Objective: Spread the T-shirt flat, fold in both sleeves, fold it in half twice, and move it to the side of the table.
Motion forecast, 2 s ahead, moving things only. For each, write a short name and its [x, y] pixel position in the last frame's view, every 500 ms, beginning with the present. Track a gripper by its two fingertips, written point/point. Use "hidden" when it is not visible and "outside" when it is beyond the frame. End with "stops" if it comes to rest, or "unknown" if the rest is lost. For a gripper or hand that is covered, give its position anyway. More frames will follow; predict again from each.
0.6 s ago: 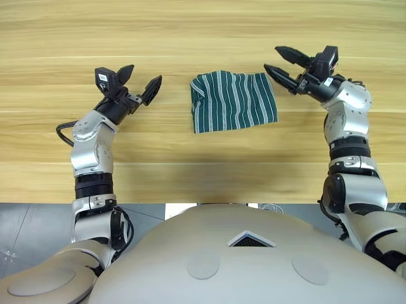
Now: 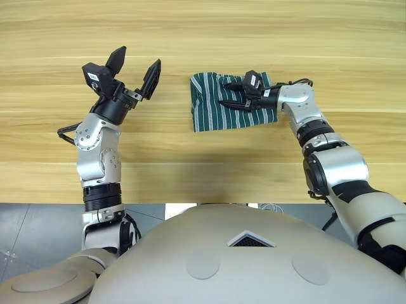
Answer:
folded green striped T-shirt: [233, 102] [248, 87] [359, 91] stops
left gripper: [126, 46]/[159, 59] [125, 46]/[159, 58] [118, 46]/[154, 56] [95, 44]/[134, 47] [86, 50]/[125, 50]
right gripper: [219, 102]/[224, 86] [236, 85]/[244, 73] [352, 80]/[370, 76] [333, 27]/[356, 23] [325, 16]/[348, 13]

